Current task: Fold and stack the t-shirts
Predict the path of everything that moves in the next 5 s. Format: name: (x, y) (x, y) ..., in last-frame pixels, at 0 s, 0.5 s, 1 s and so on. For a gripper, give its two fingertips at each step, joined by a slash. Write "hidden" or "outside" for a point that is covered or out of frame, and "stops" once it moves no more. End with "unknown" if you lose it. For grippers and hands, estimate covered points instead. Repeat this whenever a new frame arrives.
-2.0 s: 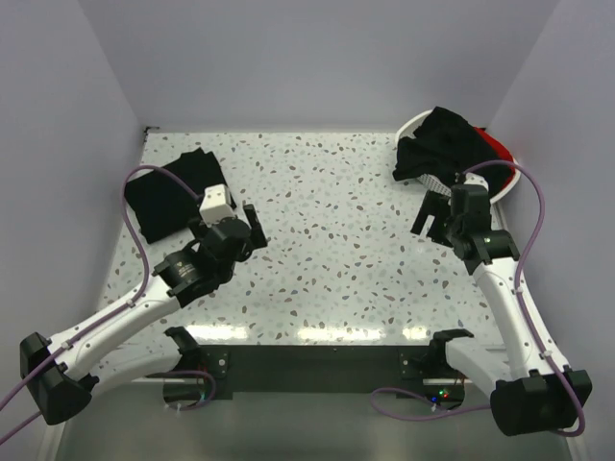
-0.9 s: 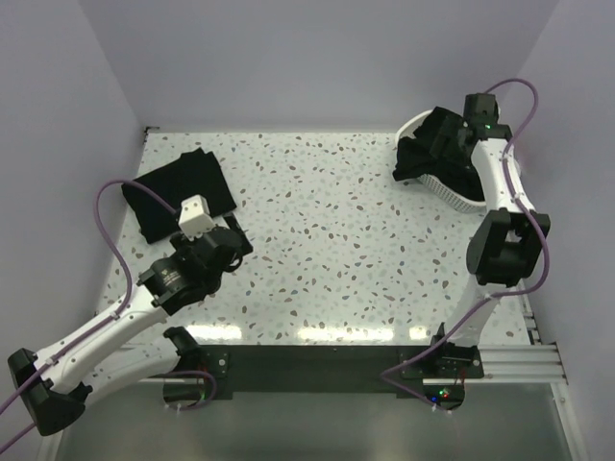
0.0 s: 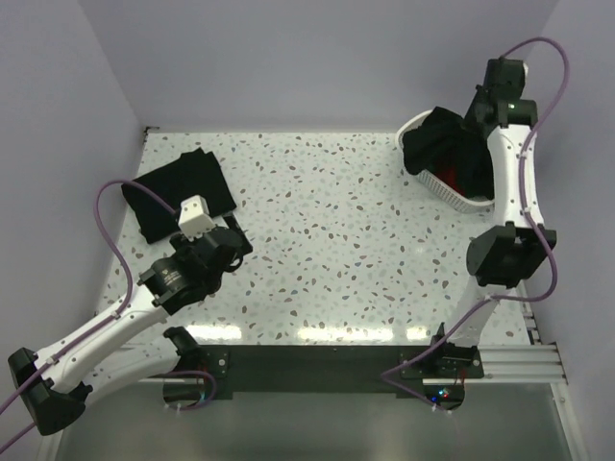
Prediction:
black t-shirt with white label: (453, 150) (445, 130) (369, 178) (350, 220) (350, 220) (350, 220) (351, 219) (348, 218) (325, 234) (309, 252) (307, 254)
robot's left gripper: (209, 247)/(241, 231) (210, 244)/(243, 229) (217, 240)/(251, 227) (244, 248)/(276, 242) (293, 246)/(319, 247) (303, 248)/(327, 251) (318, 247)/(322, 247) (303, 226)/(303, 226) (247, 216)/(247, 216) (226, 249)/(242, 247) (245, 229)/(260, 227)
robot's right gripper: (475, 126)/(475, 126) (456, 46)/(456, 46) (417, 95)/(417, 95) (399, 235)/(420, 248) (400, 246)/(422, 259) (403, 254)/(425, 266) (408, 256)/(423, 264) (428, 254)/(428, 254) (443, 237)/(443, 237) (423, 264)/(442, 277) (417, 276)/(435, 290)

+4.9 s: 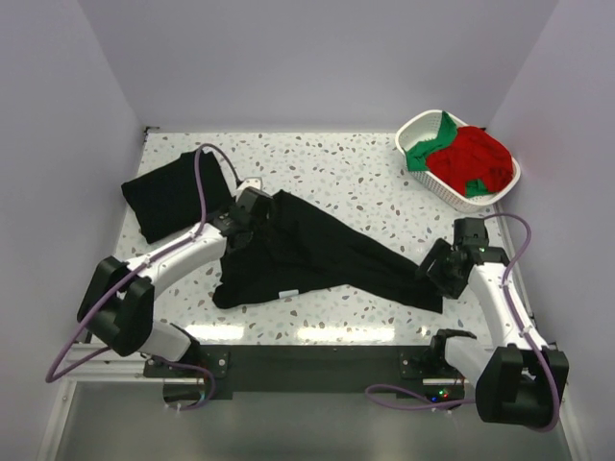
black t-shirt with white label: (307, 254) (307, 254) (307, 254) (307, 253) (305, 249) (305, 249) (305, 249) (305, 249) (305, 249) (307, 245) (321, 235)
robot's left gripper: (248, 234)/(263, 233) (251, 222)/(265, 221) (254, 219)/(268, 218) (263, 219)/(263, 219) (251, 194)/(251, 194) (245, 204)/(245, 204) (238, 222)/(238, 222) (236, 232)/(236, 232) (234, 238)/(234, 238) (230, 241)/(230, 241) (211, 227)/(211, 227)
robot's right gripper: (417, 276)/(435, 291) (415, 273)/(434, 288) (415, 272)/(434, 287) (417, 273)/(437, 289) (416, 275)/(438, 292) (413, 268)/(434, 281) (366, 235)/(389, 240) (301, 233)/(324, 233) (303, 235)/(312, 235) (325, 224)/(325, 224) (393, 129)/(412, 136)

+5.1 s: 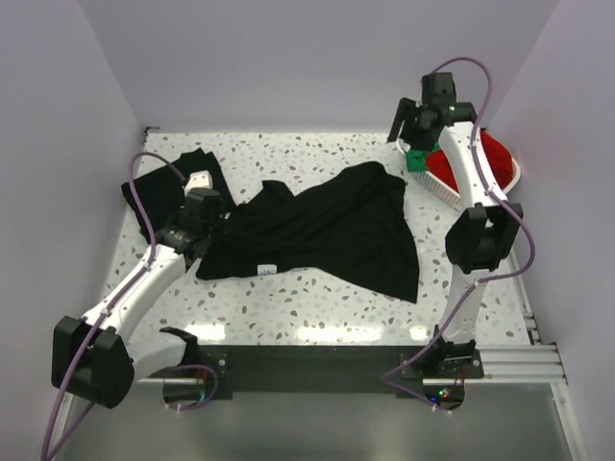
black t-shirt with white label: (326, 232) (326, 232) (326, 232) (326, 232) (326, 232) (323, 230) (317, 225) (313, 212) (330, 205) (340, 214) (329, 191)
robot's left gripper: (213, 226)/(213, 226) (219, 226)/(219, 226) (225, 228)/(225, 228) (226, 228)/(226, 228) (226, 227)/(226, 227) (226, 228)/(226, 228) (226, 206)/(226, 206) (208, 158)/(208, 158) (152, 114)/(152, 114) (185, 103)/(185, 103) (178, 74)/(178, 74)
robot's right gripper: (390, 139)/(410, 146) (399, 250)/(421, 258) (399, 289)/(417, 298) (402, 288)/(418, 297) (406, 290)/(419, 298) (412, 294)/(412, 294) (417, 252)/(417, 252) (450, 202)/(450, 202) (523, 160)/(523, 160) (481, 167)/(481, 167) (498, 122)/(498, 122)

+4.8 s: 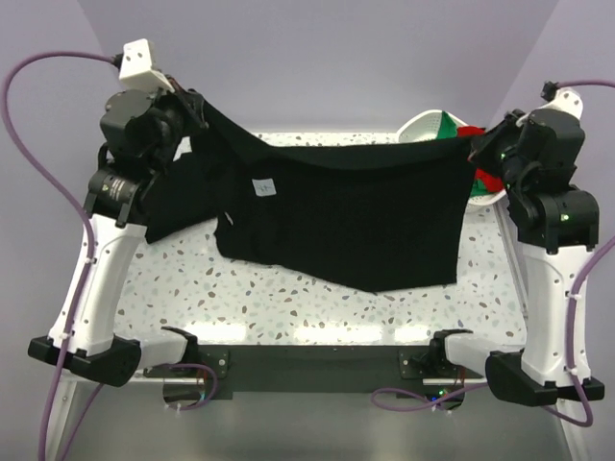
black t-shirt with white label: (338, 206) (310, 157) (328, 209) (334, 251) (336, 269) (336, 269) (337, 263) (339, 243) (341, 229) stops
robot's left gripper: (198, 93)/(198, 93) (121, 65)/(121, 65) (130, 45)/(130, 45) (263, 133)/(288, 134) (247, 179)/(274, 177) (256, 242)/(282, 238) (261, 236)/(287, 232) (274, 205)/(298, 202) (279, 183)/(303, 182) (278, 170)/(304, 169) (260, 226)/(286, 226)
robot's right gripper: (479, 139)/(479, 139) (541, 126)/(541, 126) (549, 141)/(549, 141) (449, 174)/(471, 183) (423, 178)/(450, 189) (392, 257)/(416, 271) (389, 260)/(411, 276) (385, 244)/(406, 261) (385, 232)/(406, 247) (372, 239)/(396, 249) (371, 267)/(394, 278)

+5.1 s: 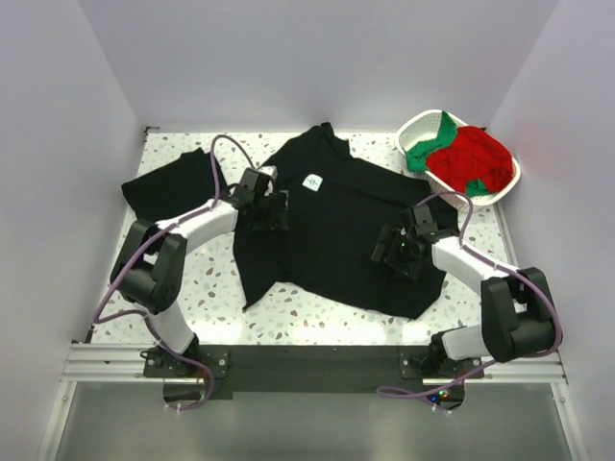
black t-shirt with white label: (340, 227) (340, 220) (341, 213) stops
robot's left gripper: (261, 225)/(287, 224) (261, 212)/(287, 212) (263, 192)/(289, 191) (243, 242)/(271, 241) (238, 274)/(263, 271) (251, 274)/(267, 271) (261, 263)/(261, 263) (230, 257)/(234, 255) (219, 253)/(225, 250) (214, 265)/(232, 254) (223, 273)/(234, 266)
robot's right gripper: (368, 265)/(392, 276) (366, 258)/(390, 270) (365, 245)/(390, 255) (363, 237)/(388, 247) (364, 234)/(388, 244) (365, 237)/(390, 247) (367, 238)/(392, 248) (368, 244)/(393, 254) stops

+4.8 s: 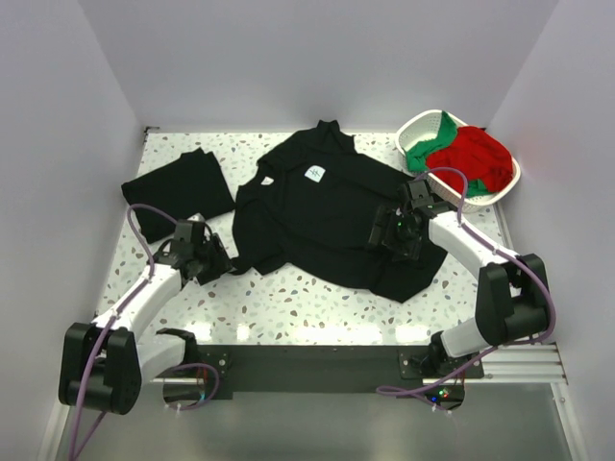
robot's left gripper: (220, 275)/(234, 266) (229, 269)/(235, 266) (235, 241)/(235, 241) (235, 226)/(235, 226) (232, 225)/(232, 225) (227, 223)/(227, 223) stops
robot's right gripper: (367, 248)/(392, 258) (367, 248)/(392, 258) (386, 266)/(414, 277) (399, 286)/(424, 302) (402, 284)/(418, 295) (413, 283)/(413, 283) (406, 221)/(420, 228) (411, 264)/(423, 270) (408, 258)/(420, 264) (406, 257)/(414, 261) (410, 260)/(410, 260)

